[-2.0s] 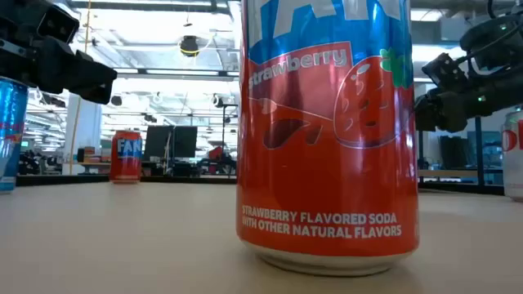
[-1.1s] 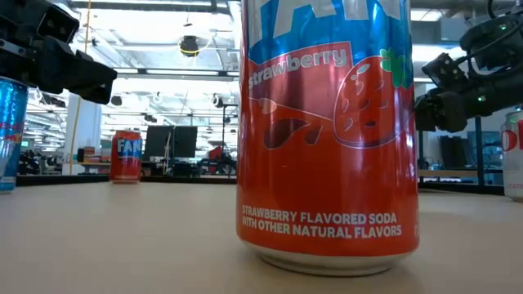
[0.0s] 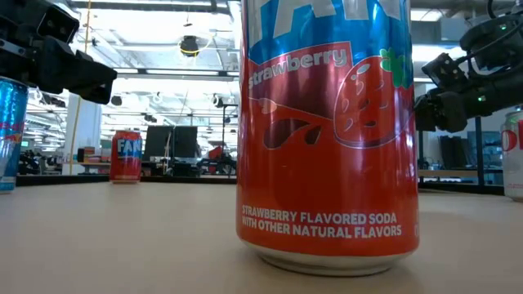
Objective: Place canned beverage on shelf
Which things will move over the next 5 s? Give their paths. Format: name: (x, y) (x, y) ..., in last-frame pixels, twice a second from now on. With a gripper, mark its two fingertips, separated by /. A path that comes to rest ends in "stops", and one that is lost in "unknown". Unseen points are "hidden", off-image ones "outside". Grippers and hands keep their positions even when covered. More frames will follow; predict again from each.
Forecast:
robot's left gripper: (113, 76)/(113, 76) (113, 76)/(113, 76) (113, 76)/(113, 76) (115, 67)/(115, 67) outside (130, 13)/(130, 13) (181, 17)/(181, 17) (253, 42)/(256, 39) (291, 72)/(296, 73) (300, 67)/(314, 62) (303, 79)/(313, 68)
robot's right gripper: (383, 134)/(383, 134) (383, 134)/(383, 134) (383, 134)/(383, 134) (383, 134)/(383, 134) (383, 132)/(383, 133) (378, 107)/(378, 108) (378, 96)/(378, 97) (378, 106)/(378, 106) (383, 46)/(383, 46) (379, 52)/(379, 52) (382, 41)/(382, 41)

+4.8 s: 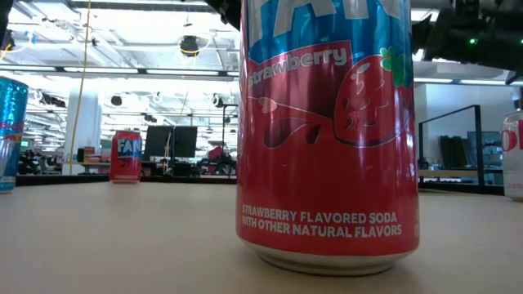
robot's left gripper: (302, 70)/(314, 60) (303, 95)/(310, 84) (294, 115)/(298, 104) (305, 144)/(312, 135) (305, 135)/(312, 126) (342, 66)/(352, 51) (316, 67)/(326, 57) (328, 92)/(339, 83) (332, 120)/(343, 115) (327, 124)/(342, 117) (329, 111)/(344, 103)

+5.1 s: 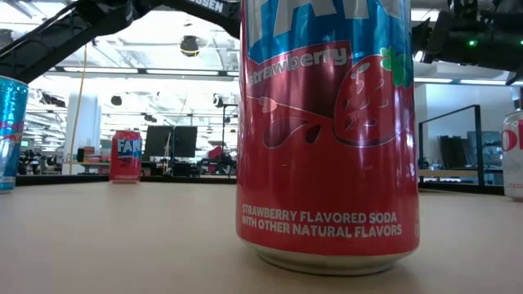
robot's left gripper: (332, 106)/(346, 98) (345, 96)/(353, 96) (332, 108)/(332, 108) (338, 105)/(338, 105) (328, 112)/(328, 112) (318, 115)/(318, 115) (314, 117)/(314, 117) (312, 120)/(313, 120) (305, 122)/(305, 122) (303, 122)/(303, 122) (307, 117)/(307, 117)

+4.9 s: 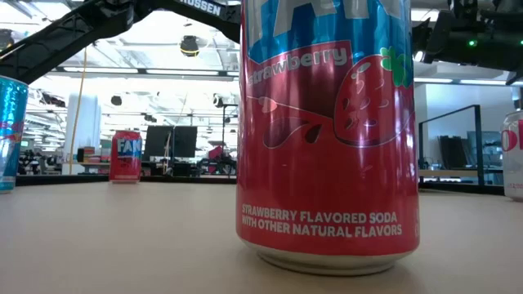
robot's left gripper: (305, 120)/(305, 120) (294, 66)/(294, 66) (243, 21)/(243, 21) (227, 9)/(227, 9) (228, 3)/(228, 3) (228, 3)/(228, 3) (228, 6)/(228, 6) stops
robot's right gripper: (381, 43)/(382, 43) (377, 38)/(377, 39) (409, 66)/(409, 67) (496, 91)/(498, 92) (518, 98)/(520, 108) (508, 112)/(500, 118) outside outside outside outside outside

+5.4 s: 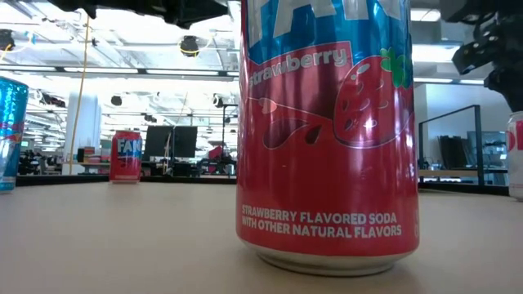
silver Diet Coke can: (521, 157) (521, 157) (502, 150) (449, 154) (432, 156) stops
robot's right gripper: outside outside outside/(504, 125) (451, 135)/(428, 135) (428, 131)/(410, 134) (434, 132)/(416, 135) (426, 122)/(413, 123) (408, 115)/(422, 118) (417, 125)/(434, 125) (415, 125)/(433, 125) (418, 133)/(436, 135)

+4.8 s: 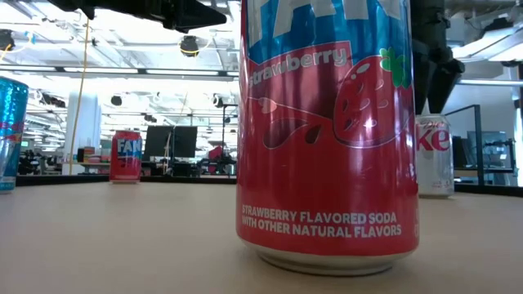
silver Diet Coke can: (430, 156) (426, 156) (426, 156) (426, 156) (423, 156) (411, 156) (409, 156) (406, 156) (403, 154) (399, 154) hidden
robot's right gripper: (425, 133)/(442, 132) (419, 122)/(438, 124) (413, 112)/(436, 118) (416, 131)/(438, 133) (415, 142)/(436, 145) (406, 153)/(422, 153) (414, 158)/(426, 156) (408, 156)/(415, 155) (405, 156)/(409, 154) (397, 155)/(401, 154) (401, 150)/(394, 150)

